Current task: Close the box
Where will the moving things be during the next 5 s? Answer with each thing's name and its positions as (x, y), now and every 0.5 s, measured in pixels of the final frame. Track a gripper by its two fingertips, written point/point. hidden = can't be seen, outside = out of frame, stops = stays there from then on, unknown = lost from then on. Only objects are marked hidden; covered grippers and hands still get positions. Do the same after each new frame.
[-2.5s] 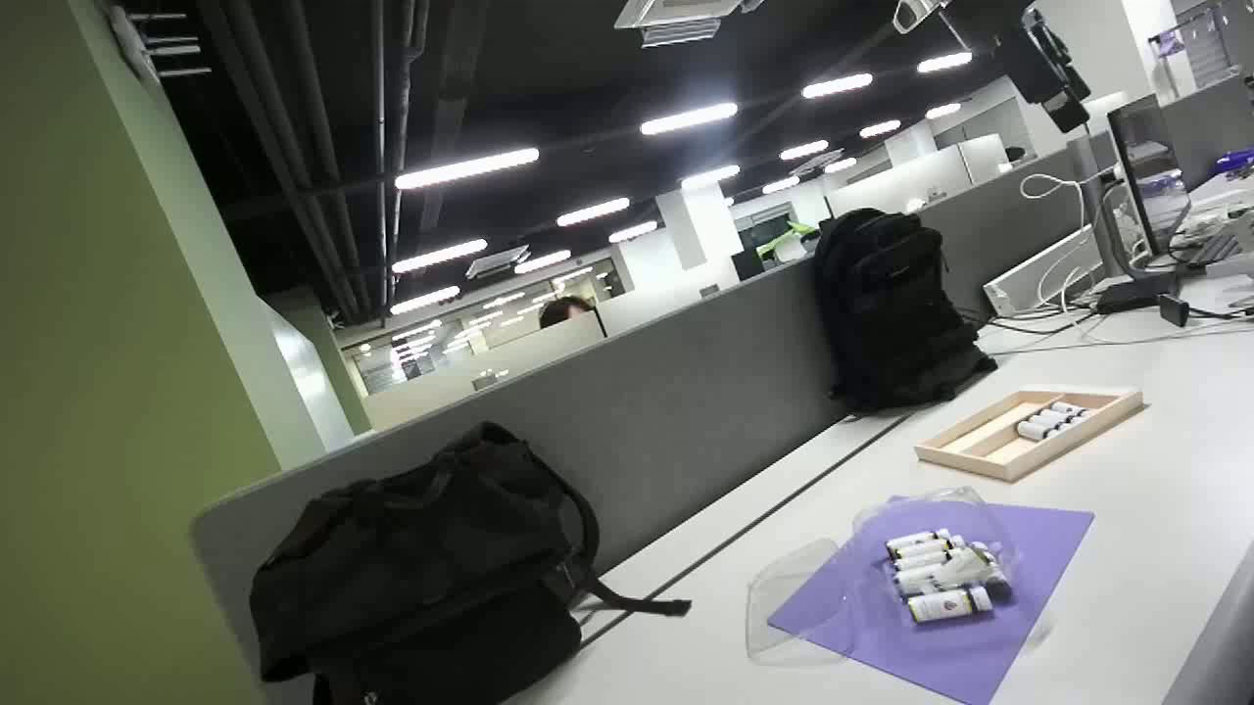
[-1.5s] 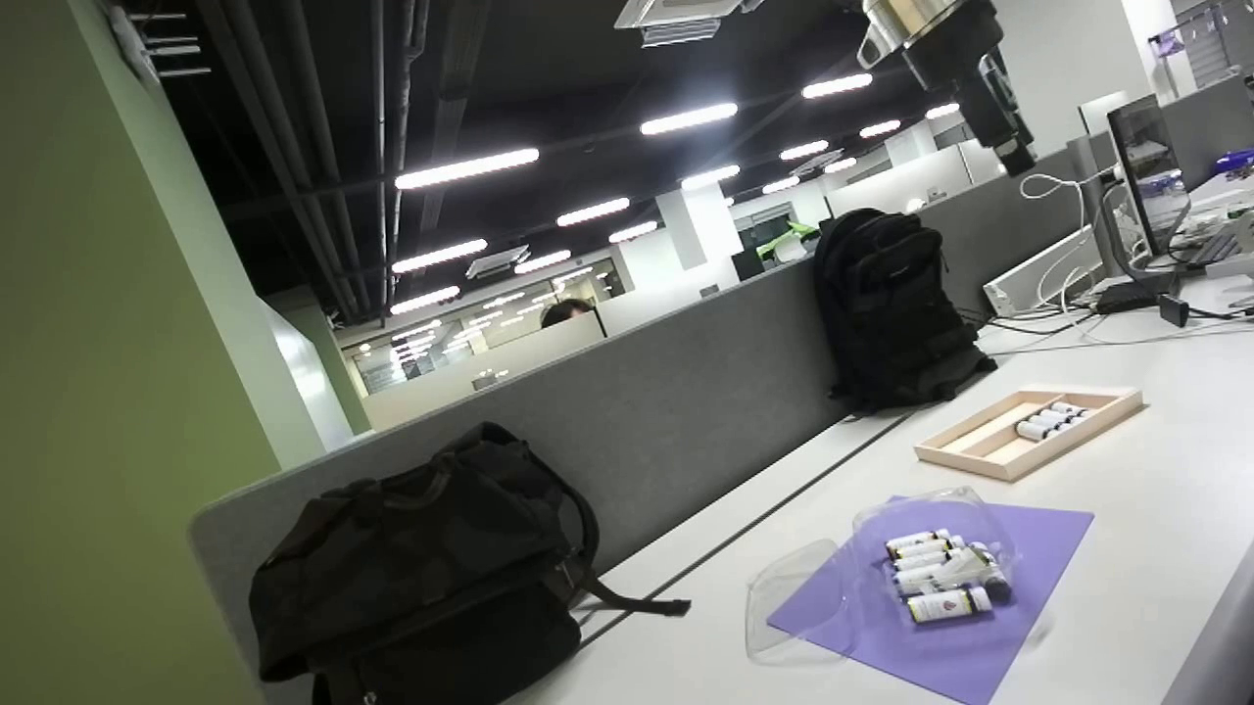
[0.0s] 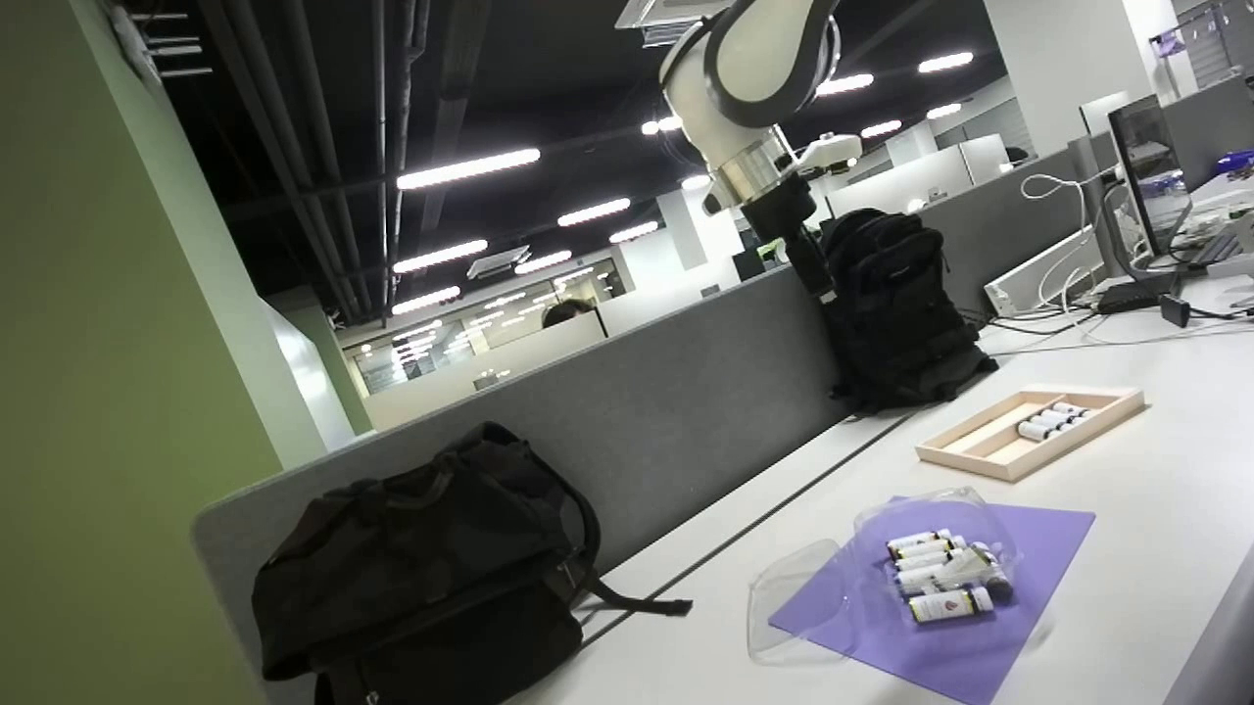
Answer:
gripper: (829, 294)/(837, 315) (824, 266)/(820, 270) (817, 271)/(813, 274) (817, 271)/(813, 274) (803, 286)/(797, 291) (771, 387)/(760, 390) (782, 478)/(769, 473) (806, 526)/(788, 513) (804, 530)/(782, 517) (809, 540)/(785, 529) (813, 551)/(787, 542)

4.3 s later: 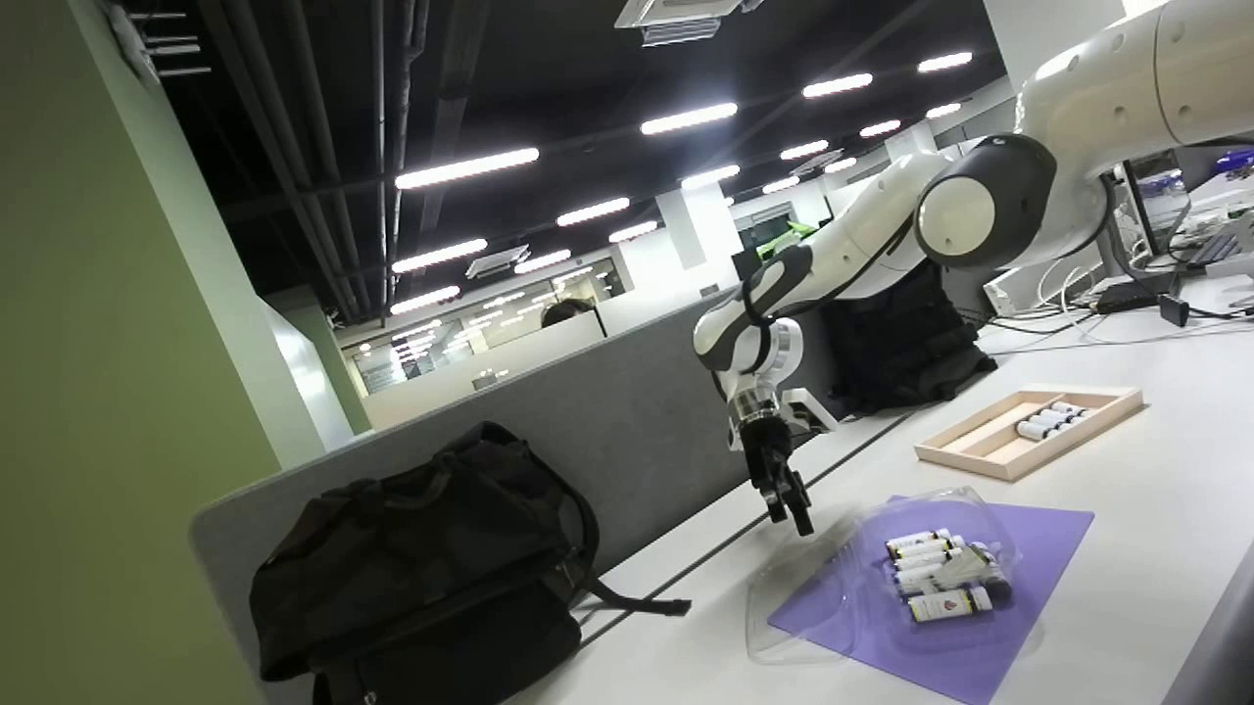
clear plastic hinged box with tubes: (903, 584) (903, 584) (903, 584) (903, 584) (898, 582) (894, 579) (913, 568) (937, 554) stops
gripper: (806, 533)/(782, 521) (811, 546)/(787, 536) (816, 555)/(787, 546) (812, 557)/(777, 547) (792, 555)/(753, 533) (770, 541)/(735, 504) (805, 520)/(769, 472) (838, 488)/(804, 444) (854, 475)/(828, 437) (847, 480)/(824, 442) (822, 481)/(801, 437)

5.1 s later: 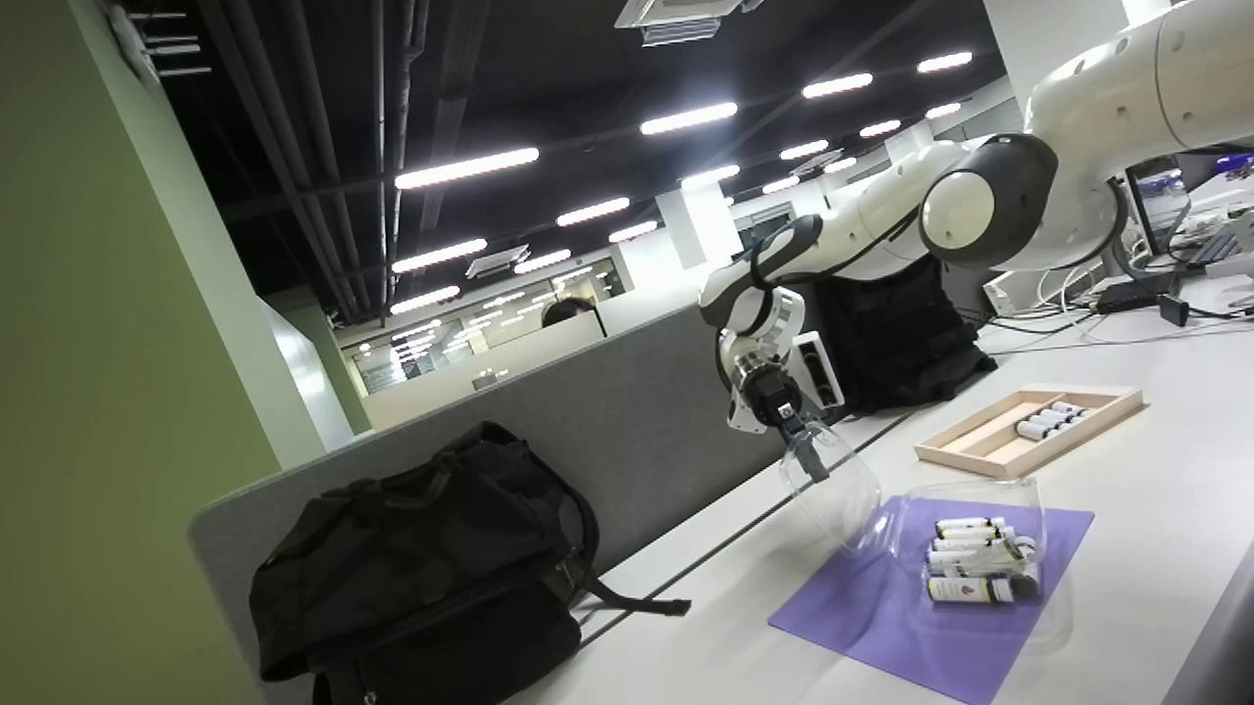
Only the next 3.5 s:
clear plastic hinged box with tubes: (935, 544) (945, 540) (953, 539) (958, 539) (962, 540) (966, 545) (970, 551) (974, 556)
gripper: (821, 479)/(800, 434) (844, 451)/(820, 404) (864, 420)/(839, 375) (877, 423)/(851, 378) (887, 423)/(862, 377) (888, 422)/(863, 376) (923, 452)/(894, 403) (961, 470)/(929, 419)

